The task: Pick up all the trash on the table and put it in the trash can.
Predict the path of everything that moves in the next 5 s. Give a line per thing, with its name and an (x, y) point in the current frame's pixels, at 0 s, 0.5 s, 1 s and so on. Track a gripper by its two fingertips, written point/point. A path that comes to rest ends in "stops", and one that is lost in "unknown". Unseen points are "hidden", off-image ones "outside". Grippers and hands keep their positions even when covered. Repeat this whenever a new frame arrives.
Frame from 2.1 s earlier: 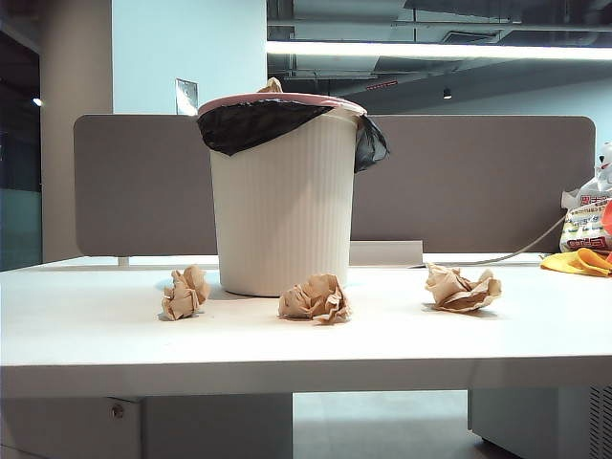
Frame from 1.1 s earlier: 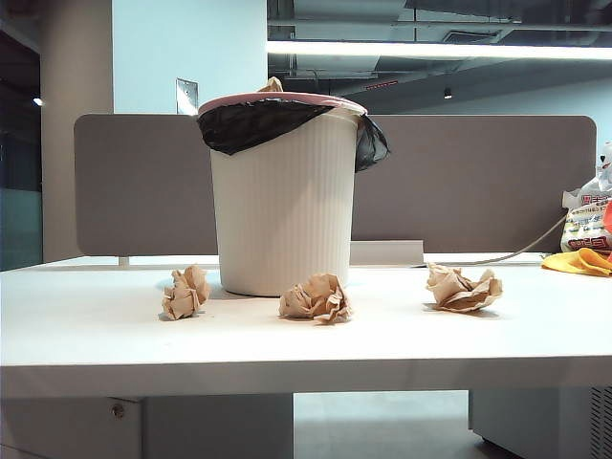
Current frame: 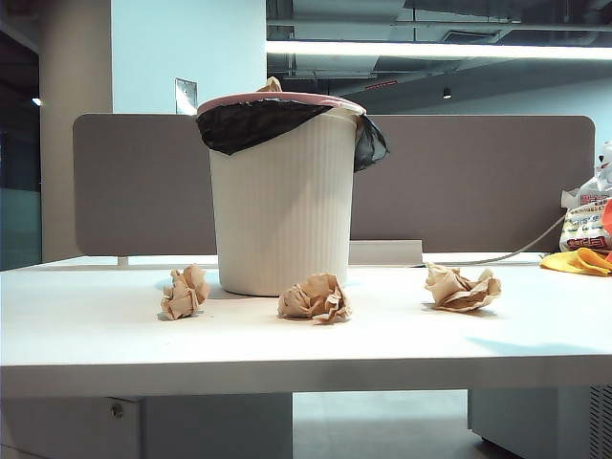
large crumpled brown paper ball: (463, 289) (463, 289) (463, 289) (464, 289) (470, 278) (458, 216) hidden (327, 21) (304, 79) (304, 97) (304, 97)
robot's left gripper: outside outside outside (200, 3)/(204, 0) (211, 45)/(253, 20) (214, 35)/(255, 11) outside outside outside outside outside
robot's right gripper: outside (465, 74)/(469, 74) (452, 169)/(462, 169) (418, 258)/(479, 245) (414, 306)/(468, 293) (436, 168)/(440, 168) outside (319, 19)/(322, 20) (275, 50)/(322, 58) outside/(340, 12) outside

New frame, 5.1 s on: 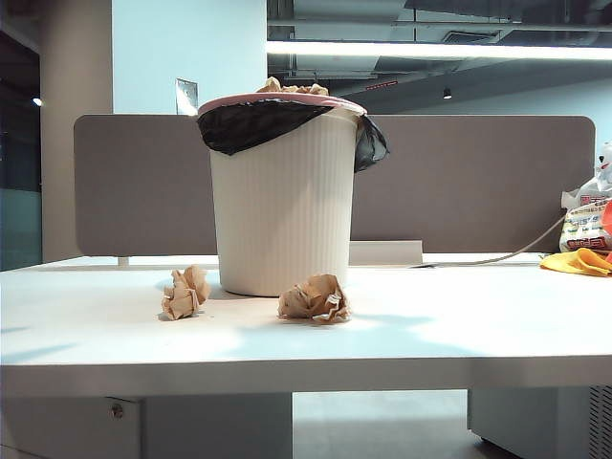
round crumpled brown paper ball: (315, 299) (315, 299) (315, 299) (315, 299) (315, 299) (316, 233) (318, 111) (317, 17) (311, 78) (322, 96) (323, 98)
robot's left gripper: outside outside outside (192, 65)/(265, 8) (216, 57)/(220, 54) (214, 59)/(218, 56) outside outside outside outside outside
robot's right gripper: outside outside (363, 116)/(426, 141) (284, 230)/(341, 235) (277, 288)/(333, 278) (310, 273)/(314, 272) outside (310, 40)/(313, 40) (272, 48)/(327, 58) outside outside

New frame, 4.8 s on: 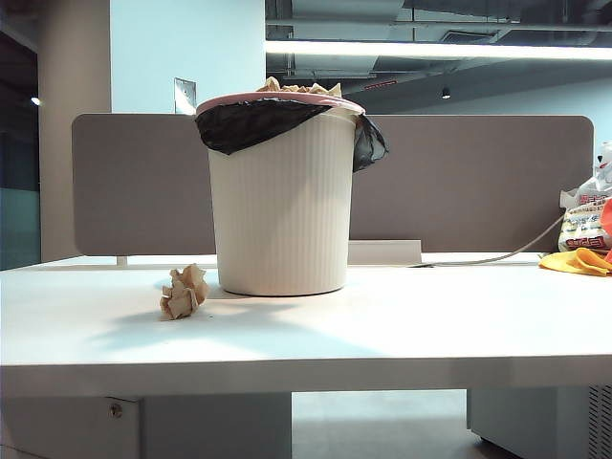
small crumpled brown paper ball: (185, 293) (185, 293) (185, 293) (187, 293) (193, 196) hidden (302, 4) (295, 37) (292, 81) (304, 90) (304, 90)
robot's right gripper: outside (119, 35)/(200, 75) (139, 223)/(211, 229) (149, 290)/(218, 285) (190, 222)/(194, 222) outside outside (297, 49)/(300, 50) (272, 30)/(323, 46) outside outside

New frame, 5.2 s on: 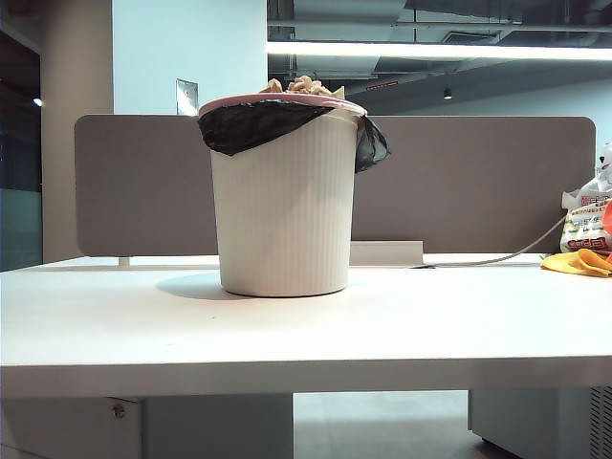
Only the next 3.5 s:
robot's left gripper: outside outside (83, 174)/(87, 172) (68, 255)/(72, 254) (62, 292)/(65, 290) (58, 287)/(62, 286) outside outside
robot's right gripper: outside outside (510, 183)/(514, 184) (546, 303)/(550, 304) (557, 329)/(561, 330) (561, 284)/(565, 285) outside outside

